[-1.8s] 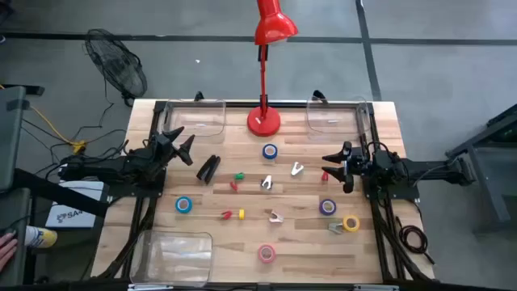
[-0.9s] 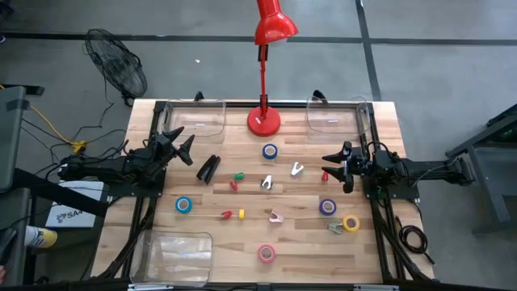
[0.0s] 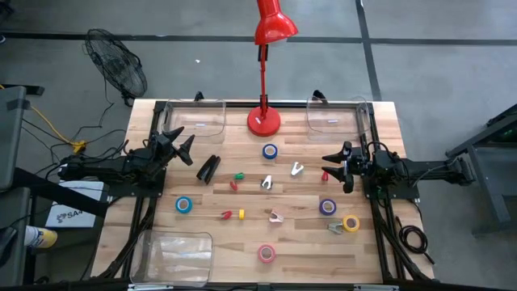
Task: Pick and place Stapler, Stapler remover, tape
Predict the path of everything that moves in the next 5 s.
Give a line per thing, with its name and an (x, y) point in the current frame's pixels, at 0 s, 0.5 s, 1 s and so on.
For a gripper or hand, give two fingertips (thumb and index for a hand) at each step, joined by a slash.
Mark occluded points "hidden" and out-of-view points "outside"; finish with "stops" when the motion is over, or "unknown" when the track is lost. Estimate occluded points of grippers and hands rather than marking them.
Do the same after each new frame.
robot's right gripper: (321, 168)/(321, 159) (321, 168)/(321, 159) (321, 168)/(321, 159) (321, 168)/(321, 159) (321, 168)/(321, 159) (321, 168)/(321, 159) (321, 168)/(321, 158) (321, 168)/(321, 158) (323, 162)/(324, 156) (328, 167)/(333, 163) (330, 188)/(337, 184)

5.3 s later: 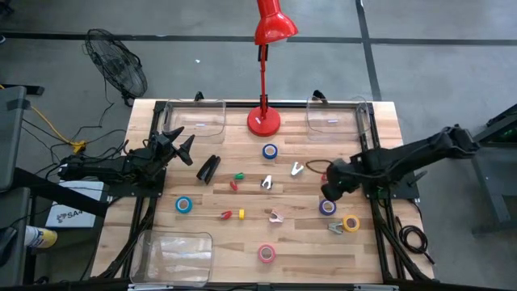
purple tape roll: (327, 207) (327, 207) hidden hidden hidden hidden hidden hidden (320, 124) stops
hand on the right: outside outside outside outside outside outside outside outside (339, 270)/(349, 258) (346, 277)/(355, 263) (353, 286)/(361, 275)
robot's right gripper: (331, 196)/(340, 192) (333, 204)/(342, 199) (331, 206)/(338, 201) (333, 204)/(334, 203) (324, 189)/(325, 188) (323, 150)/(324, 149) (333, 121)/(334, 121) (330, 120)/(332, 120) (324, 125)/(325, 125) (322, 125)/(328, 124) (315, 118)/(322, 115)

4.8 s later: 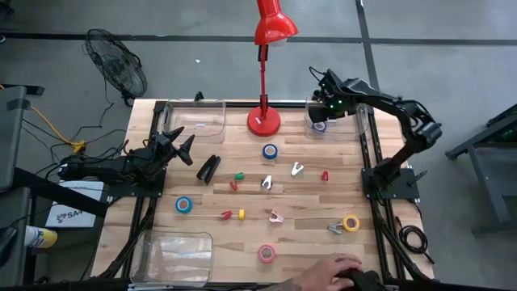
hand on the right: (353, 284)/(361, 268) (352, 289)/(361, 286) outside outside outside outside outside outside outside (360, 285)/(371, 272) (361, 285)/(371, 272)
robot's right gripper: (320, 120)/(327, 119) (303, 117)/(307, 112) (283, 128)/(284, 120) (275, 146)/(273, 139) (273, 158)/(271, 151) (272, 159)/(271, 153) (275, 156)/(275, 155) (297, 137)/(298, 136) (325, 124)/(326, 123) stops

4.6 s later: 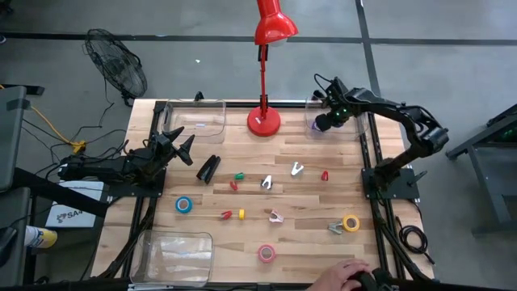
robot's right gripper: (330, 122)/(332, 121) (326, 124)/(329, 123) (323, 124)/(330, 123) (327, 126)/(334, 123) (332, 152)/(338, 149) (334, 184)/(341, 182) (339, 208)/(346, 207) (343, 214)/(350, 214) (346, 220)/(353, 219) (348, 231)/(353, 227) (346, 232)/(349, 228)

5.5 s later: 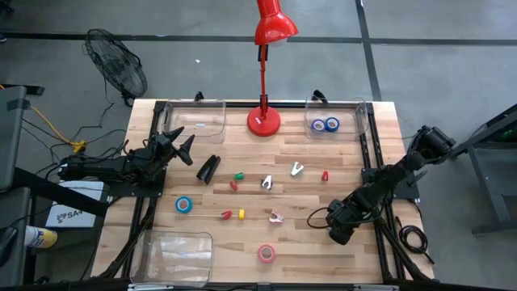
hand on the right: outside outside outside outside (354, 289)/(368, 278) (355, 265)/(363, 247) (359, 264)/(368, 247) (359, 263)/(370, 246) (363, 265)/(374, 248) (377, 283)/(384, 260) (367, 288)/(377, 278)
robot's right gripper: (346, 235)/(349, 231) (348, 236)/(349, 235) (330, 203)/(331, 202) (324, 149)/(325, 148) (337, 120)/(338, 119) (338, 122)/(340, 121) (341, 128)/(343, 127) (339, 127)/(343, 126) (338, 125)/(344, 124) (332, 119)/(338, 117) (322, 123)/(326, 119)

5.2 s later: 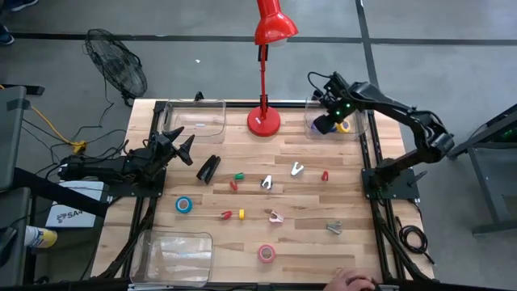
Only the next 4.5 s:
robot's right gripper: (320, 127)/(325, 124) (317, 134)/(322, 132) (319, 146)/(326, 144) (321, 164)/(333, 163) (318, 176)/(330, 177) (319, 178)/(331, 179) (319, 179)/(328, 180) (321, 180)/(326, 180) stops

